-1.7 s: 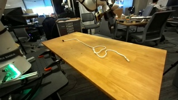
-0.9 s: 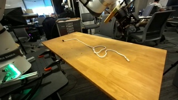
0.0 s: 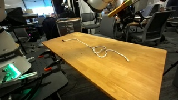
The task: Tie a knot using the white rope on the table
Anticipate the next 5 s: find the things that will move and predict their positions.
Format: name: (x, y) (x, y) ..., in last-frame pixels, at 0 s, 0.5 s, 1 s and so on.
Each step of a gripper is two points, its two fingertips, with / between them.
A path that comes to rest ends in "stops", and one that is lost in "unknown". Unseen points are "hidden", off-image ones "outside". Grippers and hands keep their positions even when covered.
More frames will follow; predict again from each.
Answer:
gripper: (142, 29)/(127, 36) (135, 24)/(120, 30) (131, 26)/(117, 32) (108, 39)/(97, 42) (97, 42)/(85, 46) (91, 46)/(79, 51) (74, 48)/(63, 50) (66, 33)/(57, 34) (71, 33)/(63, 35) (75, 32)/(67, 35) (80, 33)/(72, 35)

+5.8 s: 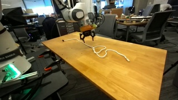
white rope: (97, 50) (97, 50) (97, 50) (96, 49) (91, 46) (82, 38) (74, 26) (74, 15) (66, 13) (83, 23) (94, 43)
gripper: (93, 41)/(85, 43) (95, 45)/(88, 46) (93, 46)/(89, 48) (88, 45)/(88, 45) (77, 33)/(77, 33) (71, 19)/(71, 19) (69, 4)/(69, 4) outside outside outside (95, 12)/(93, 14)

